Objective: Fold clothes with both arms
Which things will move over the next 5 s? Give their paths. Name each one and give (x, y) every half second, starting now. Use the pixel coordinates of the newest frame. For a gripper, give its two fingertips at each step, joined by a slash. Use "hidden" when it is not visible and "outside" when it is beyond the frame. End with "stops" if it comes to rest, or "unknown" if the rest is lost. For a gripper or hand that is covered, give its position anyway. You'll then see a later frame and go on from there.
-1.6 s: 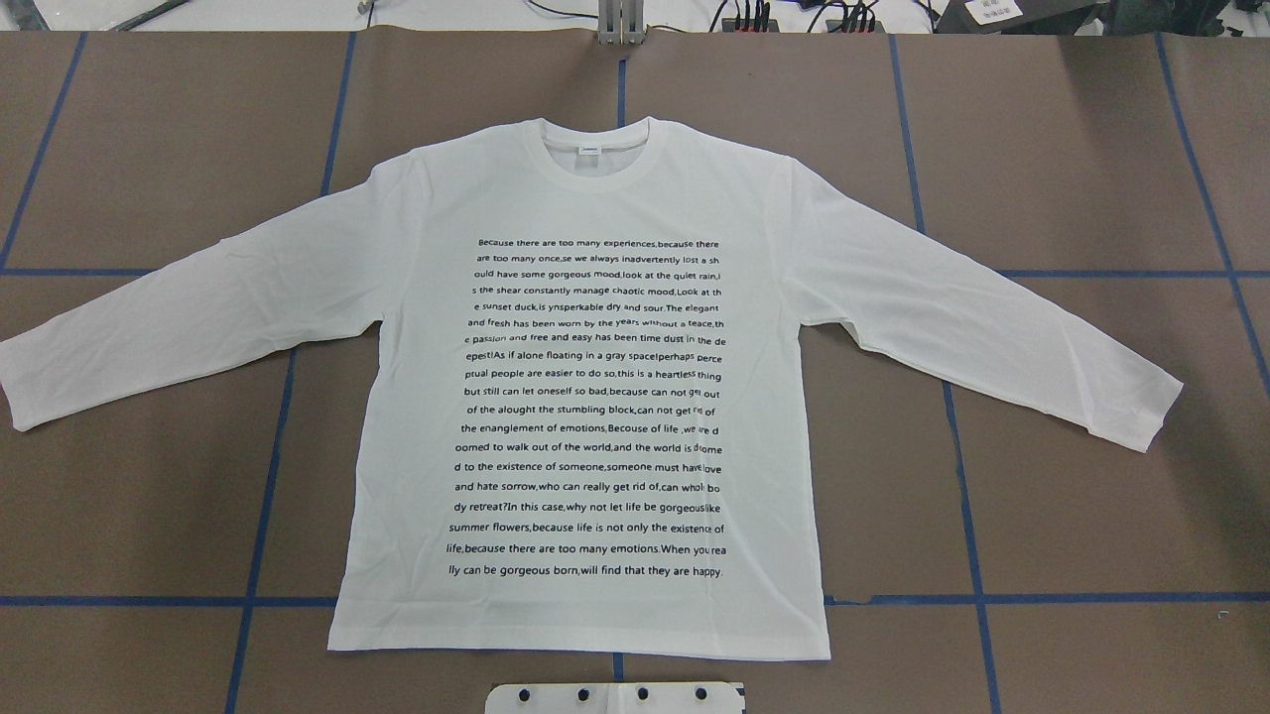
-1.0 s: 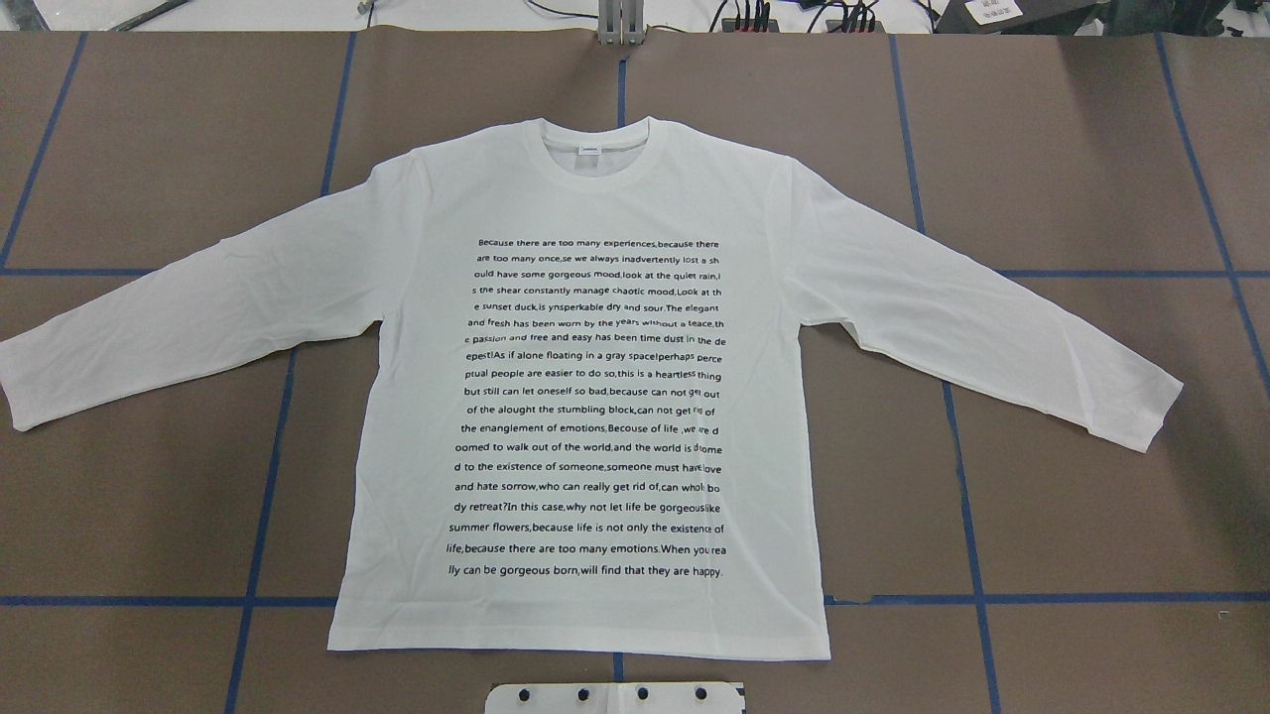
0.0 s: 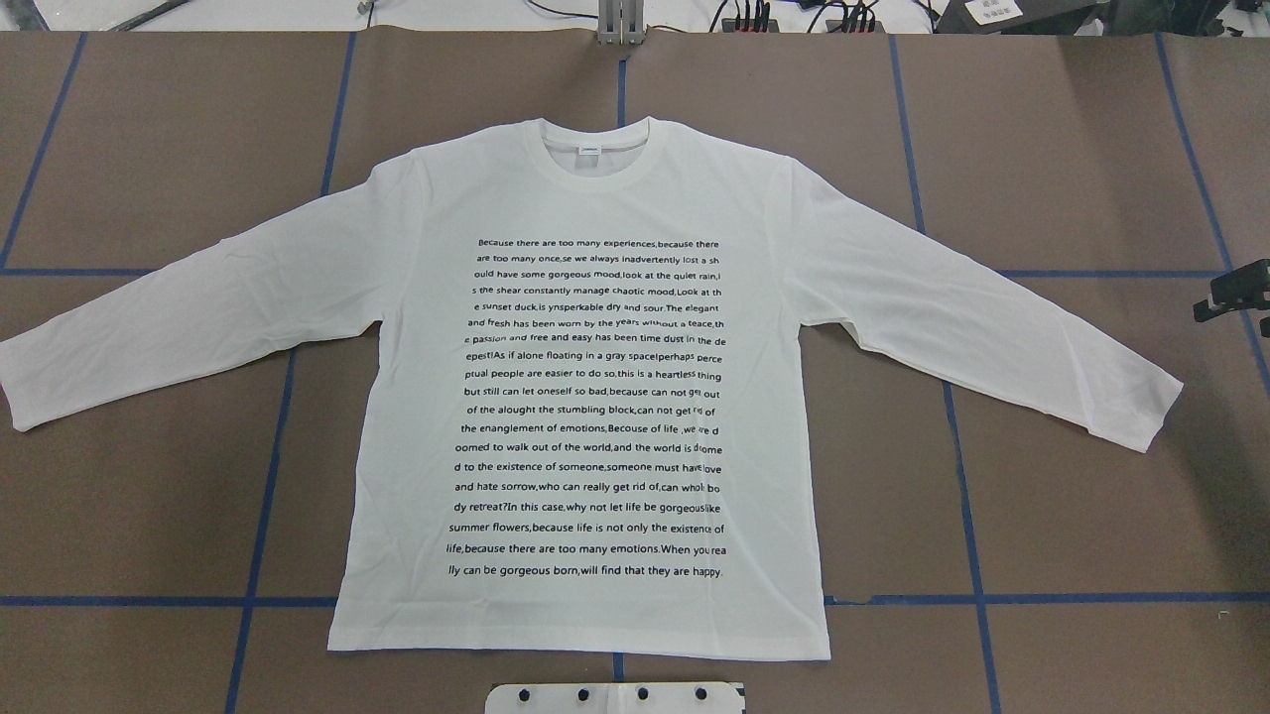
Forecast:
white long-sleeve printed shirt: (577, 379) (577, 379) (577, 379) (577, 379) (577, 379) (577, 379) (577, 379) (575, 378) (570, 376) (558, 375) (544, 376)
robot's right gripper: (1202, 314)/(1265, 327) (1163, 345)/(1218, 364) (1155, 356)/(1202, 377) (1154, 369)/(1199, 388) (1159, 377)/(1197, 394) (1159, 381)/(1192, 396) (1163, 389)/(1172, 393) (1147, 379)/(1148, 380) (1059, 312)/(1060, 313) (893, 235)/(894, 236) (704, 164)/(706, 165)

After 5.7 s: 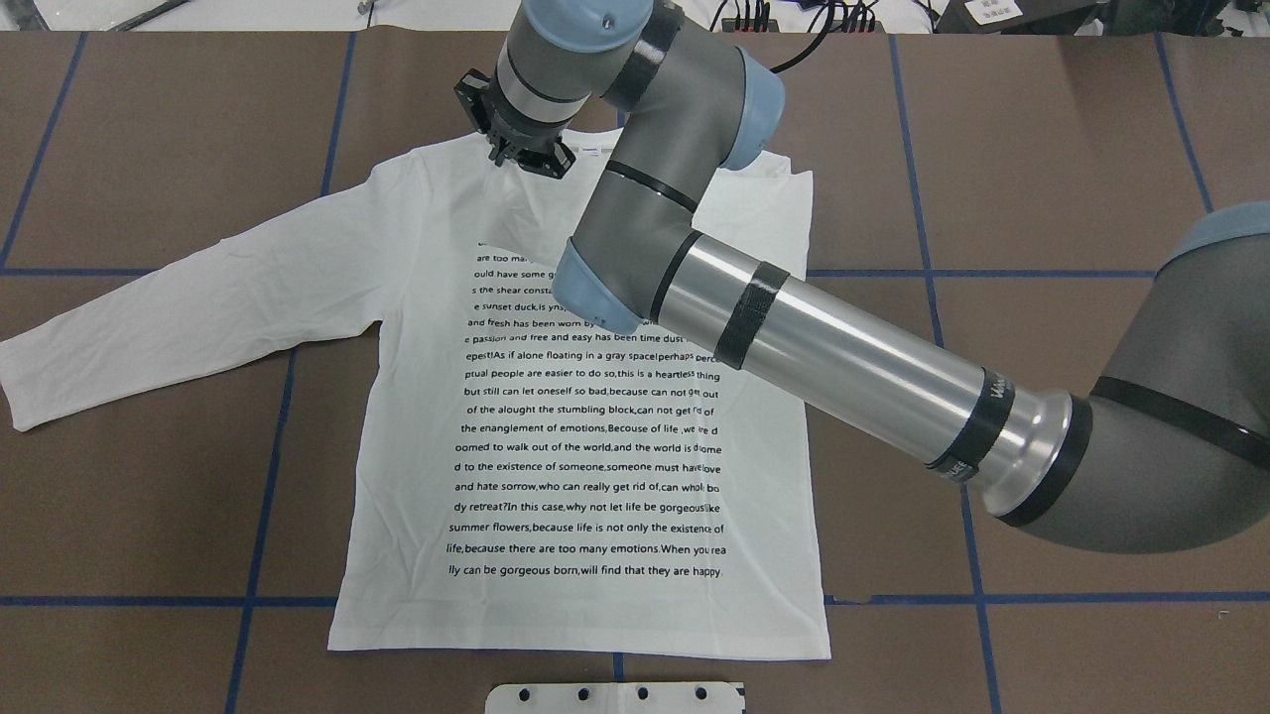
robot's left gripper: outside outside outside outside outside outside outside outside outside/(18, 314) outside/(25, 340) outside/(30, 351)
robot's right gripper: (499, 158)/(500, 159) (444, 180)/(445, 181) (424, 191)/(426, 192) (402, 210)/(403, 210) (395, 222)/(396, 223) (373, 204)/(419, 235) (408, 138)/(474, 196) (607, 146)/(669, 198) (694, 159)/(754, 208) stops

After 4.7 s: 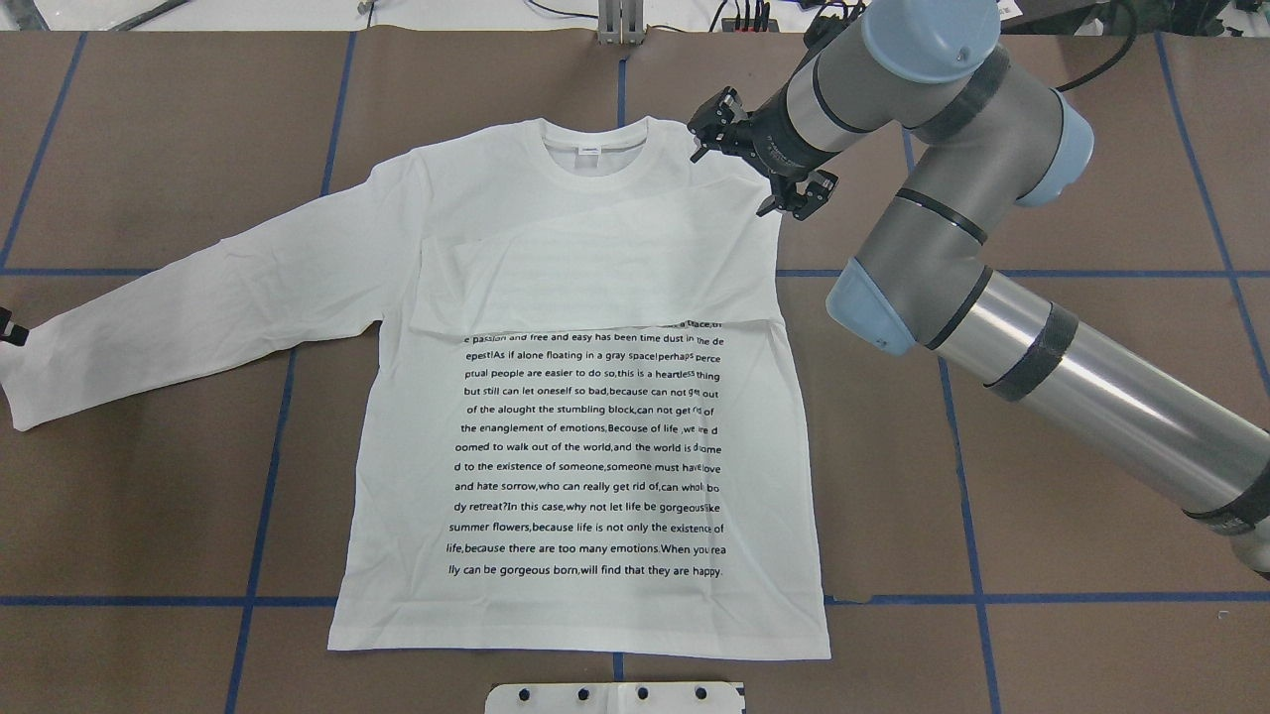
white long-sleeve printed shirt: (524, 383) (524, 383) (524, 383) (524, 383) (525, 383) (537, 384) (556, 387) (574, 389) (585, 394) stops
robot's left gripper: outside/(25, 343) outside/(29, 353) outside/(27, 356) (1, 357)/(19, 358) (20, 344)/(21, 344) (68, 289)/(70, 289) (252, 246)/(254, 245) (465, 210)/(467, 208) (639, 199)/(641, 197) (731, 255)/(733, 253) (753, 315)/(755, 314)
robot's right gripper: (699, 159)/(759, 208) (699, 159)/(759, 208) (699, 157)/(759, 206) (698, 156)/(759, 205) (699, 154)/(759, 204) (748, 162)/(809, 207) (821, 172)/(883, 209) (859, 175)/(922, 209) (897, 190)/(961, 221) (912, 202)/(975, 232) (914, 203)/(977, 233)

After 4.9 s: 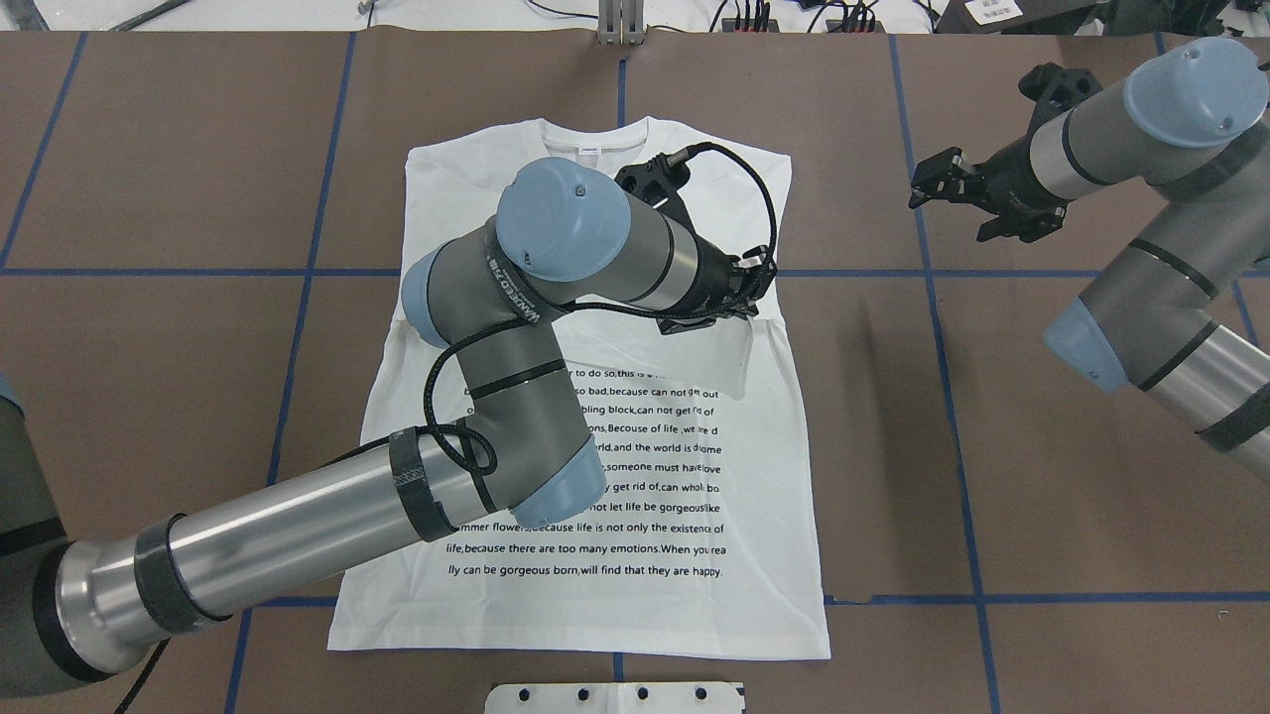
robot's left gripper: (751, 308)/(753, 307) (757, 333)/(761, 331) (742, 342)/(789, 318) (667, 336)/(716, 313) (509, 308)/(552, 293) (462, 296)/(504, 284) (455, 297)/(499, 283) (448, 301)/(492, 287) (447, 301)/(491, 287) (443, 304)/(487, 291) (382, 386)/(425, 367)
robot's right gripper: (914, 203)/(977, 233) (913, 203)/(976, 233) (910, 204)/(972, 235) (823, 260)/(883, 301) (740, 416)/(808, 462) (764, 547)/(826, 595) (793, 606)/(850, 655) (780, 617)/(833, 667) (786, 619)/(830, 661) (806, 637)/(808, 639) (804, 637)/(805, 637)

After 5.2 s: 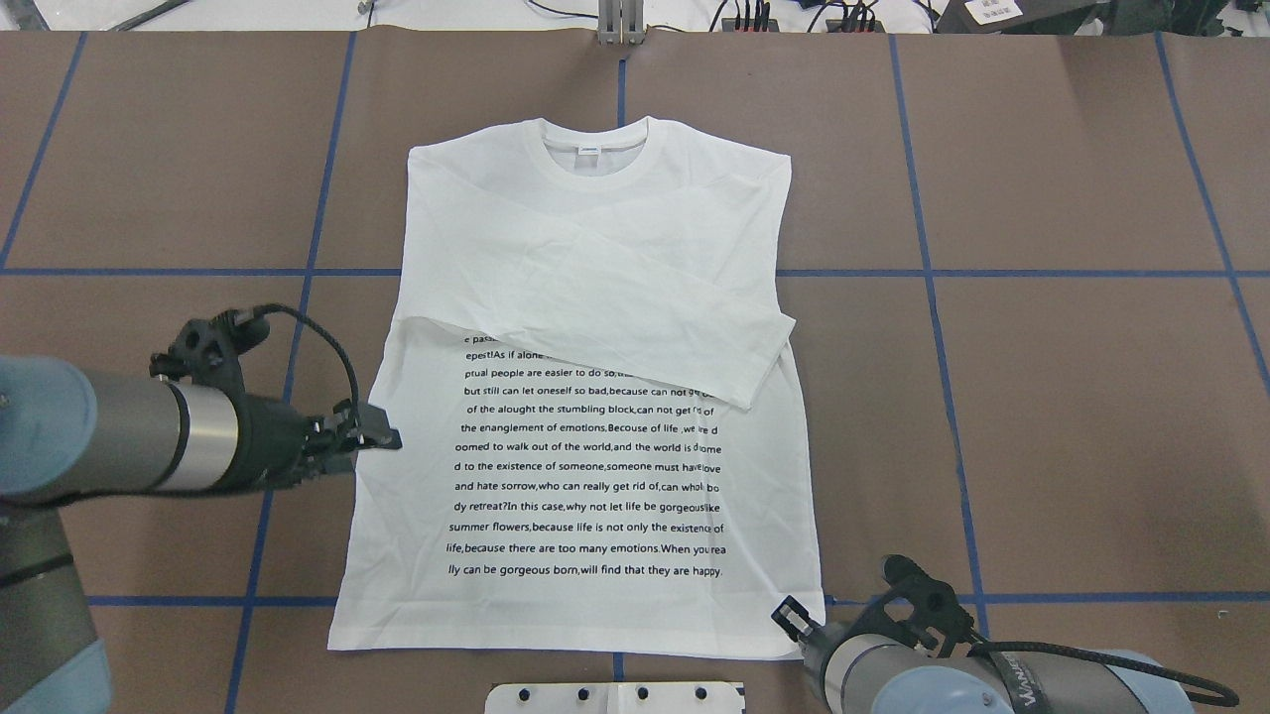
white long-sleeve printed shirt: (589, 401) (589, 401) (589, 401) (589, 401) (589, 401) (589, 401) (589, 401) (589, 401) (591, 396) (596, 359) (597, 321)
robot's left gripper: (357, 456)/(402, 434) (343, 603)/(391, 578) (310, 629)/(358, 603) (313, 648)/(360, 622) (318, 657)/(363, 632) (322, 656)/(360, 635) (329, 652)/(354, 638) (345, 645)/(345, 645) (364, 643)/(364, 642) (392, 494)/(393, 493) (373, 329)/(373, 329)
robot's right gripper: (804, 636)/(805, 637) (802, 637)/(803, 637) (801, 636)/(802, 637) (800, 636)/(801, 637) (800, 636)/(801, 637) (800, 637)/(801, 637) (800, 637)/(801, 637) (799, 637)/(800, 637) (803, 616)/(803, 617) (821, 527)/(822, 528) (829, 423)/(830, 424)

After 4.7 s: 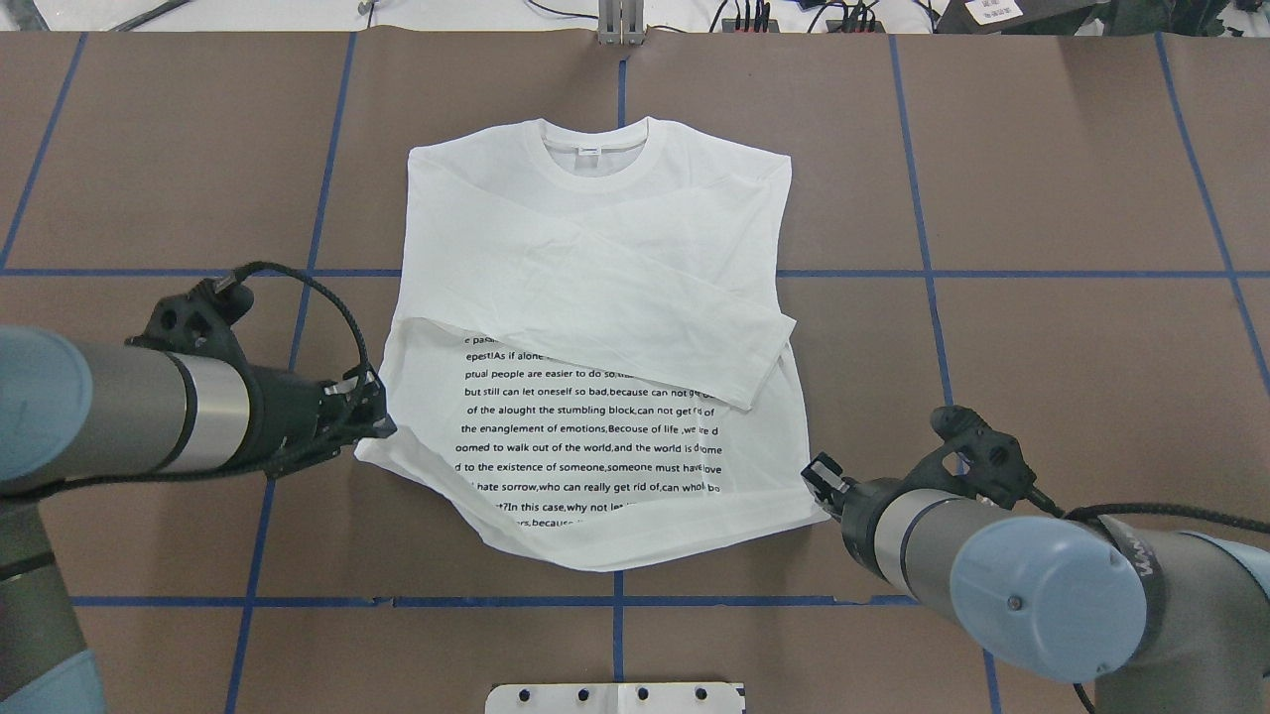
white long-sleeve printed shirt: (597, 345) (597, 310) (597, 275) (593, 260) (592, 254) stops
robot's left gripper: (390, 432)/(390, 432) (372, 290)/(373, 290) (374, 203)/(374, 202) (389, 170)/(389, 170) (402, 153)/(403, 153) (399, 149)/(400, 149) (398, 152)/(398, 152) (399, 156)/(403, 154) (389, 152)/(403, 143) (371, 128)/(386, 120) (364, 130)/(379, 122)
robot's right gripper: (825, 499)/(825, 500) (824, 383)/(825, 384) (826, 259)/(827, 260) (800, 174)/(800, 175) (774, 153)/(775, 154) (788, 154)/(789, 155) (788, 157)/(789, 158) (780, 153)/(784, 156) (766, 138)/(786, 155) (762, 188)/(790, 215) (778, 309)/(810, 344)

